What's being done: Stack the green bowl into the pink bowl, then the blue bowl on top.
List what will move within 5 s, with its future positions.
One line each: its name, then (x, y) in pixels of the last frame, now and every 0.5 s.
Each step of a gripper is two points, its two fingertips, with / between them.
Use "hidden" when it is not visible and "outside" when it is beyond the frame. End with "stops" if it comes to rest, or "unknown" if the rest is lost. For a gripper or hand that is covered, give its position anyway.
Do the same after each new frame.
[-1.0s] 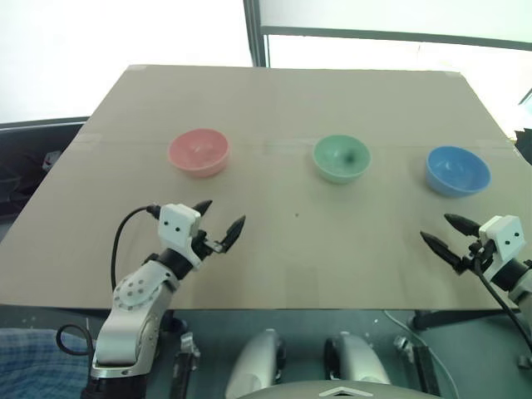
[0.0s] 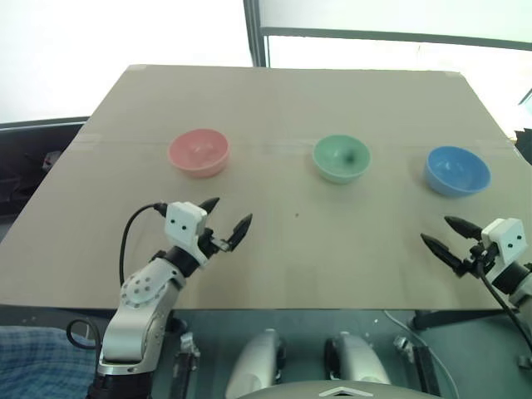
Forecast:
pink bowl: (199, 153) (199, 153) (199, 153) (204, 153) (217, 152) (267, 171) (301, 197) (297, 199) stops
left gripper: (219, 197)/(252, 214) (213, 184)/(246, 201) (203, 169)/(238, 186) (206, 164)/(236, 179) (226, 166)/(244, 175) (274, 190)/(283, 197) (312, 215)/(313, 237) (295, 200)/(297, 240) (238, 176)/(252, 211) (199, 167)/(219, 199) (195, 177)/(216, 209)
right gripper: (444, 217)/(421, 234) (424, 202)/(403, 224) (406, 188)/(388, 216) (399, 182)/(382, 213) (403, 184)/(384, 213) (405, 184)/(385, 213) (407, 183)/(387, 212) (403, 177)/(383, 205) (386, 161)/(369, 188) (363, 158)/(352, 182) (347, 166)/(342, 180)

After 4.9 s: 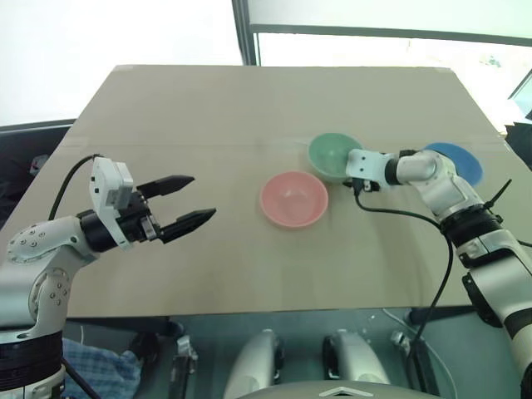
green bowl: (336, 157) (348, 144) (293, 137) (297, 179) (297, 197) stops
blue bowl: (457, 171) (457, 171) (457, 171) (457, 171) (453, 169) (453, 168) (460, 167) (411, 140) (342, 150) (305, 174) (302, 185)
left gripper: (195, 178)/(216, 209) (194, 175)/(215, 207) (200, 172)/(221, 205) (212, 169)/(230, 204) (237, 163)/(250, 200) (254, 158)/(265, 197) (256, 159)/(267, 198) (249, 163)/(261, 200) (232, 175)/(245, 210) (217, 180)/(232, 215) (211, 183)/(232, 213)
right gripper: (347, 167)/(342, 182) (348, 162)/(344, 173) (298, 173)/(296, 183) (309, 168)/(312, 204) (385, 159)/(374, 185) (437, 158)/(419, 172) (437, 168)/(431, 180) (403, 156)/(387, 165) (340, 172)/(328, 184) (307, 175)/(302, 207) (359, 178)/(348, 217)

